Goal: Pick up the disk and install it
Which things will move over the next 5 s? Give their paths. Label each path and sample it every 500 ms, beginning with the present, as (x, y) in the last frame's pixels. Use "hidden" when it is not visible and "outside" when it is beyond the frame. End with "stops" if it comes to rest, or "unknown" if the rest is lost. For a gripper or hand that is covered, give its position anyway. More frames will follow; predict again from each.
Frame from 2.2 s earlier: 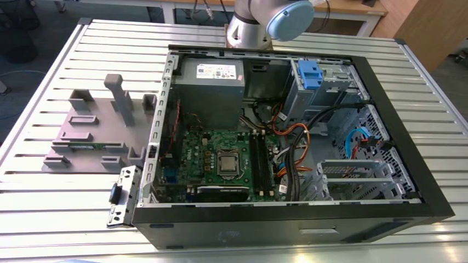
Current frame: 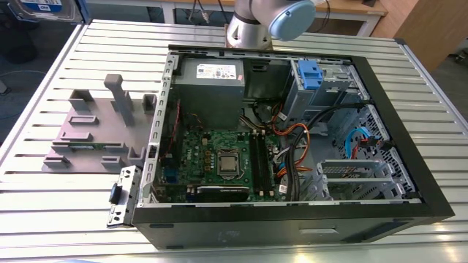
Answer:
hard drive in blue caddy: (47, 9) (47, 11) (46, 12) (46, 13) (49, 14) (53, 14) (57, 14) (62, 14) (67, 14) (71, 15) (74, 15)

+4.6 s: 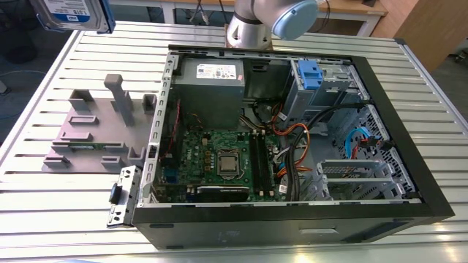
hard drive in blue caddy: (72, 15) (75, 15) (78, 15) (81, 15) (84, 15) (88, 15) (90, 15) (93, 15) (95, 15) (98, 15) (101, 15)

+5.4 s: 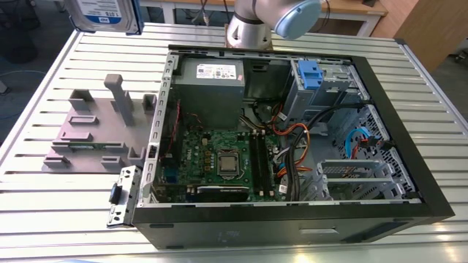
hard drive in blue caddy: (103, 15) (106, 15) (109, 15) (112, 15) (115, 15) (118, 15) (120, 15) (123, 15) (126, 16) (129, 16) (131, 16)

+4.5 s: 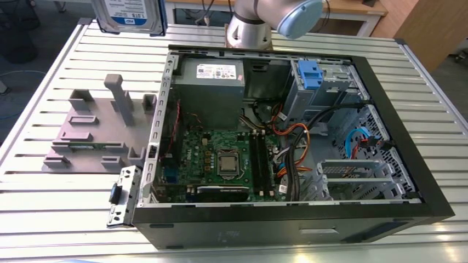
hard drive in blue caddy: (129, 16) (131, 16) (134, 16) (137, 16) (140, 16) (143, 16) (146, 16) (149, 16) (151, 16) (154, 16) (157, 16)

